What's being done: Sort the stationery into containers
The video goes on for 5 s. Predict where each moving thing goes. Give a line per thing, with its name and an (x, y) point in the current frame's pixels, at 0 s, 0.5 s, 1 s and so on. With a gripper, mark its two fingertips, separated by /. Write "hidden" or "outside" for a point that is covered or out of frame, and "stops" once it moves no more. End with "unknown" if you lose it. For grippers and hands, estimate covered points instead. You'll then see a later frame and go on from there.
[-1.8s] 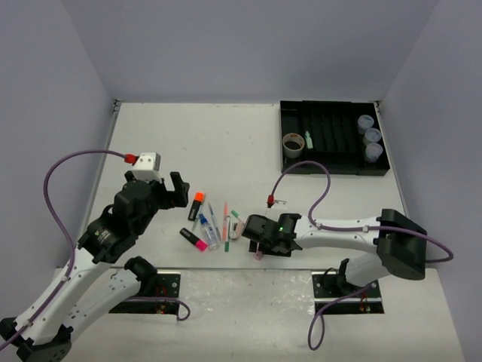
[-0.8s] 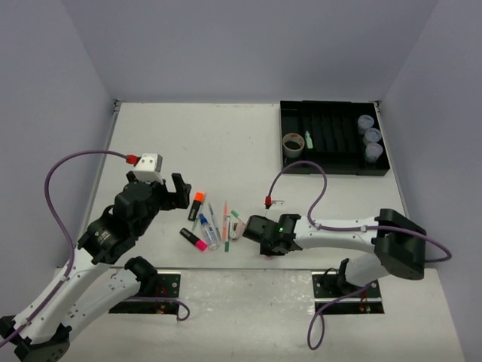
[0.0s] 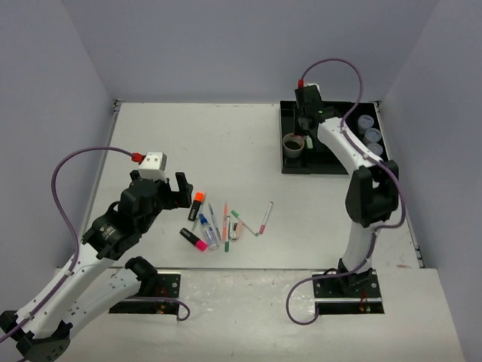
pink correction tape: (297, 131) (314, 127) (312, 137) (310, 140) (308, 140) hidden hidden (308, 140) stops
white marker with pink cap: (266, 218) (266, 218) (266, 218) (266, 218) (266, 218) (266, 218) (266, 218) (265, 218) (270, 200) (289, 167) (317, 133)
robot's right gripper: (300, 131)/(306, 131) (312, 124)/(318, 124) (310, 138)/(315, 137) (309, 141)/(314, 140) (308, 139)/(317, 138) (270, 146)/(291, 142) (266, 202)/(283, 202) (260, 218)/(268, 218) (262, 218)/(263, 218) (296, 153)/(297, 154) (321, 137)/(322, 137)

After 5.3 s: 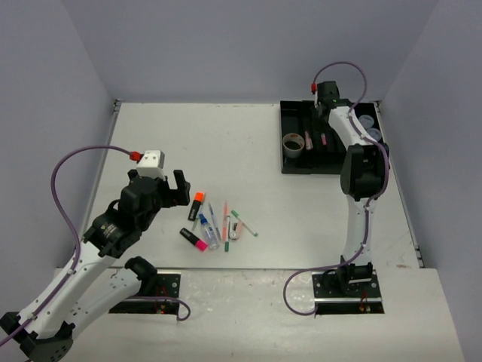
white marker with pink cap: (322, 131) (318, 138) hidden (318, 140) (318, 140) (318, 140) (318, 140) hidden (318, 140) stops
white marker with light green cap: (244, 223) (244, 223) (244, 223) (244, 223) (244, 223) (246, 218) (271, 189) (311, 146) (321, 135) (320, 138) (319, 140)
robot's right gripper: (322, 132)/(323, 132) (316, 138)/(320, 138) (312, 136)/(320, 136) (255, 202)/(262, 200) (243, 230)/(249, 227) (246, 226)/(249, 225) (266, 201)/(268, 200) (312, 141)/(313, 141) (322, 139)/(323, 139) (318, 142)/(325, 142) (290, 146)/(298, 146)

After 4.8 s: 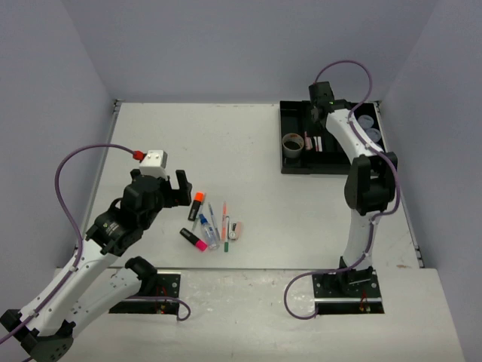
white marker with dark green cap: (227, 234) (227, 234) (227, 234) (228, 234) (228, 233) (227, 232) (258, 177) (308, 141) (326, 133) (322, 135) (320, 138)
thin orange pen: (224, 221) (224, 221) (224, 221) hidden hidden (214, 222) stops
robot's right gripper: (312, 136)/(321, 136) (248, 201)/(255, 199) (218, 239)/(224, 237) (224, 239)/(231, 236) (228, 239)/(233, 238) (230, 236)/(231, 235) (238, 194)/(240, 194) (317, 140)/(319, 140) (327, 135)/(329, 135) (322, 137)/(323, 137) (317, 139)/(324, 139)

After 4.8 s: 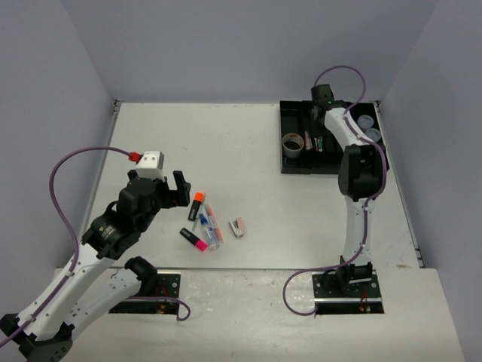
clear spray bottle with blue top: (209, 232) (209, 232) (209, 232) (209, 232) (209, 232) (208, 232) (208, 232) (208, 230) (241, 194) (305, 154) (329, 146)
robot's left gripper: (161, 183)/(189, 184) (161, 183)/(189, 184) (160, 183)/(189, 184) (161, 183)/(190, 184) (153, 183)/(182, 182) (150, 182)/(180, 181) stops
robot's right gripper: (319, 138)/(323, 137) (316, 140)/(324, 140) (256, 163)/(270, 159) (229, 228)/(242, 223) (210, 233)/(222, 227) (206, 235)/(213, 231) (205, 237)/(213, 232) (206, 238)/(213, 233) (231, 194)/(239, 192) (307, 154)/(312, 159) (327, 141)/(328, 148)

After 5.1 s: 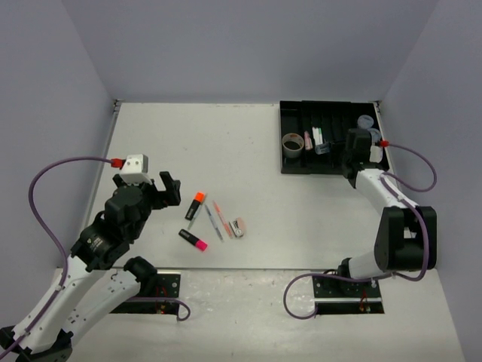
clear spray bottle with blue top: (332, 146) (332, 154) (333, 161) stops
robot's left gripper: (149, 182)/(178, 181) (149, 182)/(178, 181) (149, 182)/(178, 181) (151, 182)/(181, 181) (162, 186)/(190, 183) (185, 195)/(211, 191) (195, 197)/(220, 193) (223, 214)/(237, 213) (228, 223)/(238, 222) (230, 223)/(237, 222) (233, 223)/(234, 223)
robot's right gripper: (328, 143)/(328, 150) (330, 154)/(331, 161) (329, 152)/(330, 164) (314, 135)/(320, 145) (268, 185)/(285, 186) (247, 223)/(265, 217) (239, 226)/(259, 218) (279, 207)/(301, 206) (281, 209)/(304, 207) stops

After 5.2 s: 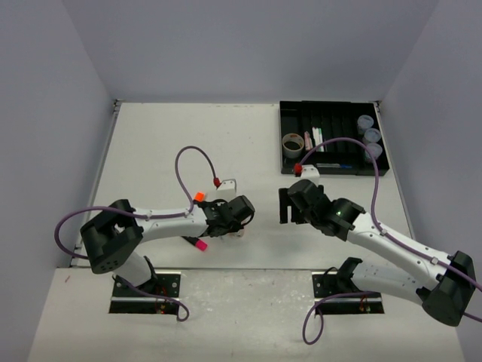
small pink stapler: (239, 228) (245, 224) (254, 218) (270, 199) (299, 162) (324, 132) (331, 129) (332, 141) (331, 144) (331, 144) hidden
robot's left gripper: (234, 223)/(235, 223) (241, 218)/(241, 218) (250, 214)/(251, 214) (251, 210)/(252, 210) (231, 209)/(255, 207) (190, 196)/(217, 192) (162, 198)/(189, 198) (159, 198)/(186, 198) (158, 198)/(185, 197) (164, 200)/(194, 199) (168, 200)/(195, 195)
robot's right gripper: (281, 212)/(304, 210) (259, 222)/(278, 218) (249, 222)/(264, 219) (254, 221)/(258, 220) (272, 203)/(276, 203) (316, 137)/(320, 138) (330, 129)/(335, 129) (331, 144)/(335, 144) (329, 146)/(338, 145) (307, 134)/(319, 132) (268, 168)/(292, 160)

